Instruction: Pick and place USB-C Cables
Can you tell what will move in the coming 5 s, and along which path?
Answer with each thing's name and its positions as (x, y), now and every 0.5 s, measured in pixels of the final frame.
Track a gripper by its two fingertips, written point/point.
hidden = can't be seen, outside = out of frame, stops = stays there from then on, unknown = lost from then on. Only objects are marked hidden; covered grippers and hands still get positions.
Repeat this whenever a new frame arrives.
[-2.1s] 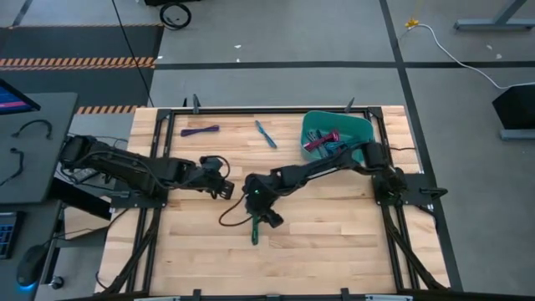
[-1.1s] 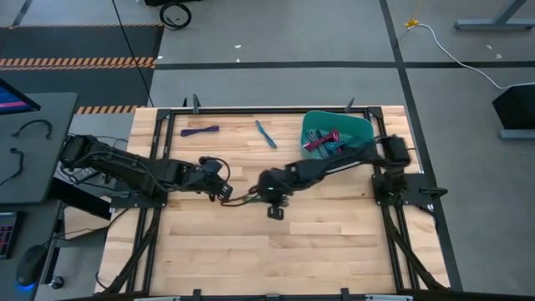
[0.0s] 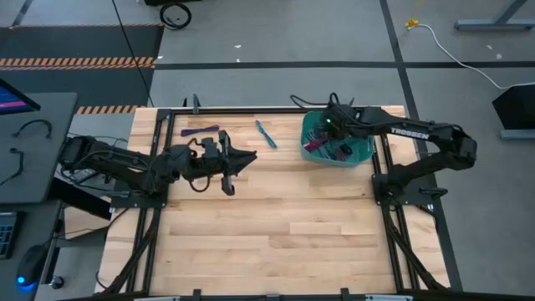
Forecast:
blue bundled USB-C cable: (266, 134) (266, 134) (266, 134) (266, 134) (266, 134) (266, 134) (266, 134) (267, 134) (270, 134) (268, 123) (308, 130)
robot's left gripper: (256, 153)/(257, 156) (257, 154)/(257, 156) (257, 154)/(257, 156) (257, 154)/(257, 156) (256, 153)/(257, 156) (242, 133)/(242, 134) (206, 120)/(207, 120) (211, 119)/(213, 120) (219, 130)/(220, 131) (218, 127)/(219, 128) (218, 126)/(218, 127)
robot's right gripper: (329, 132)/(330, 132) (318, 137)/(320, 137) (315, 129)/(325, 127) (305, 156)/(312, 149) (271, 167)/(274, 157) (268, 146)/(272, 137) (258, 139)/(264, 132) (263, 138)/(270, 133) (270, 137)/(271, 136) (265, 126)/(266, 125) (308, 134)/(308, 134)

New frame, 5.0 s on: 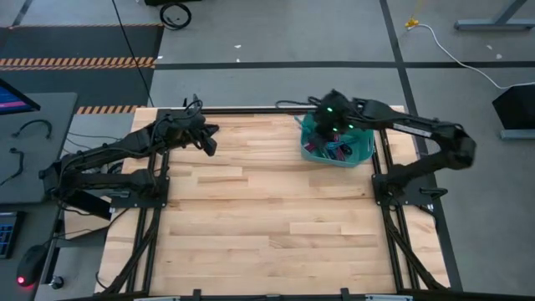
blue bundled USB-C cable: (308, 130) (323, 140) (333, 147) stops
purple bundled USB-C cable: hidden hidden hidden (200, 130) (200, 130) (200, 130) (200, 130) (200, 132) (201, 137) (266, 128) (305, 123)
robot's left gripper: (218, 126)/(218, 127) (219, 120)/(220, 121) (222, 115)/(223, 116) (216, 119)/(219, 120) (206, 121)/(211, 125) (202, 123)/(208, 130) (203, 127)/(208, 134) (209, 129)/(211, 134) (210, 135)/(211, 135) (263, 120)/(264, 120) (314, 104)/(315, 104)
robot's right gripper: (308, 134)/(308, 134) (337, 141)/(338, 141) (336, 138)/(344, 138) (336, 124)/(343, 122) (336, 124)/(344, 122) (337, 122)/(345, 120) (333, 125)/(341, 123) (327, 128)/(335, 125) (323, 132)/(330, 129) (345, 120)/(351, 118) (356, 115)/(361, 113)

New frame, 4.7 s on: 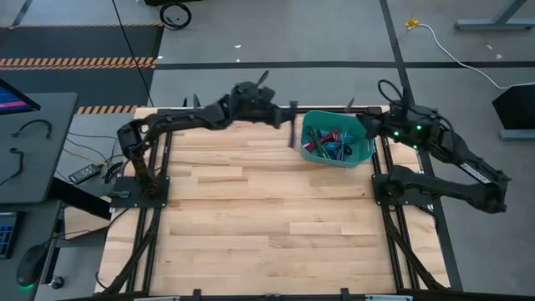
purple bundled USB-C cable: (293, 125) (313, 122) (320, 124) (317, 129) (320, 138) stops
robot's left gripper: (292, 114)/(292, 114) (322, 103)/(323, 103) (322, 112)/(324, 113) (317, 122)/(323, 124) (312, 118)/(316, 121) (287, 122)/(287, 122) (259, 135)/(259, 136) (242, 156)/(242, 157) (227, 159)/(227, 160) (207, 156)/(207, 157) (210, 167)/(210, 168)
robot's right gripper: (354, 116)/(360, 114) (356, 115)/(361, 113) (356, 116)/(362, 113) (356, 121)/(362, 117) (355, 129)/(361, 127) (346, 139)/(346, 137) (338, 165)/(338, 165) (333, 173)/(333, 173) (331, 169)/(331, 168) stops

